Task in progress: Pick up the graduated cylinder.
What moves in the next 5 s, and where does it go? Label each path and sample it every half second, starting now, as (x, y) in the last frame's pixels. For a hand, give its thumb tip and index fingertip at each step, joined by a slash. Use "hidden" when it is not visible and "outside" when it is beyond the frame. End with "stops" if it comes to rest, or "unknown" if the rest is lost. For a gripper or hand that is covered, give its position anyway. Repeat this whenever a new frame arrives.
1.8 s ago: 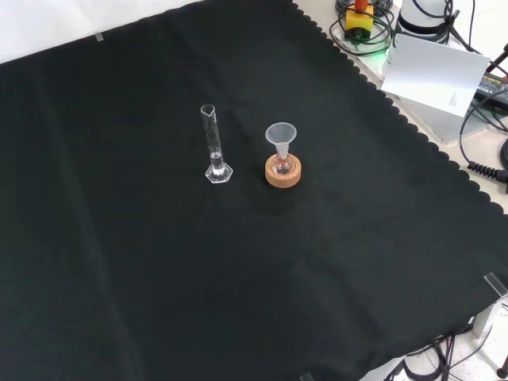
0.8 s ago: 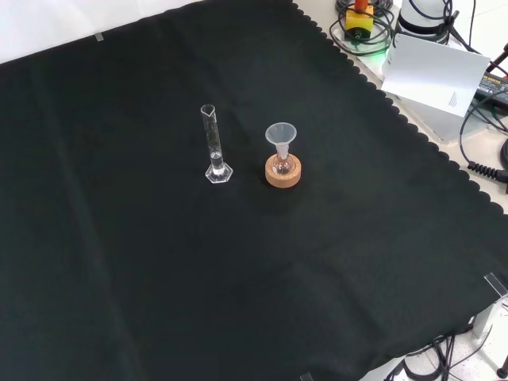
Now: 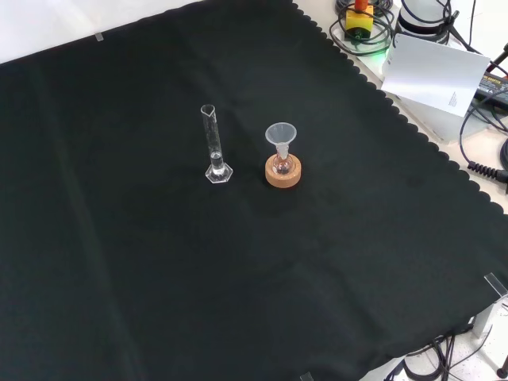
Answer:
white and black robot hand: outside outside (218, 40)/(167, 34) (226, 71)/(177, 70) (232, 92)/(183, 90) (233, 107)/(186, 106) (229, 116)/(182, 116) (229, 121)/(181, 122) (231, 125)/(187, 129) (233, 130)/(189, 135) (233, 134)/(189, 140)

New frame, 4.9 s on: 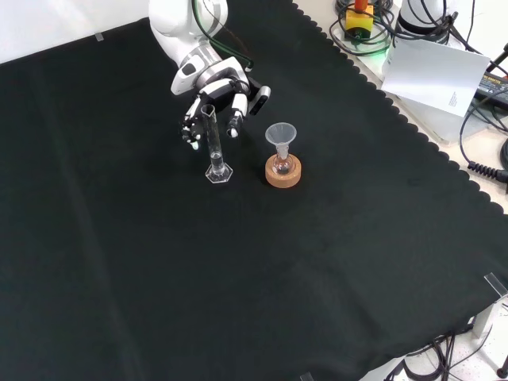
white and black robot hand: (233, 134)/(189, 140) (231, 136)/(187, 141) (231, 138)/(191, 143) (231, 141)/(194, 145) (230, 143)/(195, 147) (229, 144)/(198, 147) (228, 145)/(201, 147) (226, 146)/(203, 148) (226, 146)/(203, 147) (224, 145)/(203, 146) (223, 143)/(203, 143)

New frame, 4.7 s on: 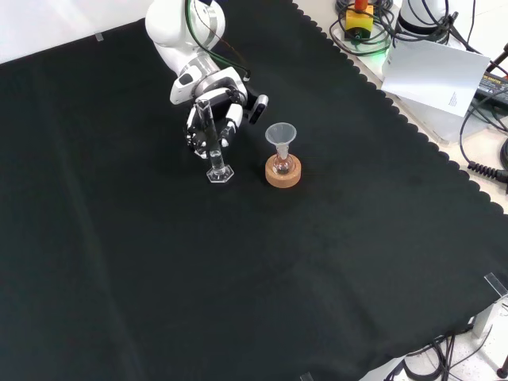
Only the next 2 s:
clear glass graduated cylinder: (213, 143) (211, 138) (212, 127) (212, 115) (213, 108)
white and black robot hand: (224, 144)/(203, 145) (223, 141)/(203, 142) (224, 130)/(202, 130) (224, 119)/(201, 118) (225, 113)/(200, 111)

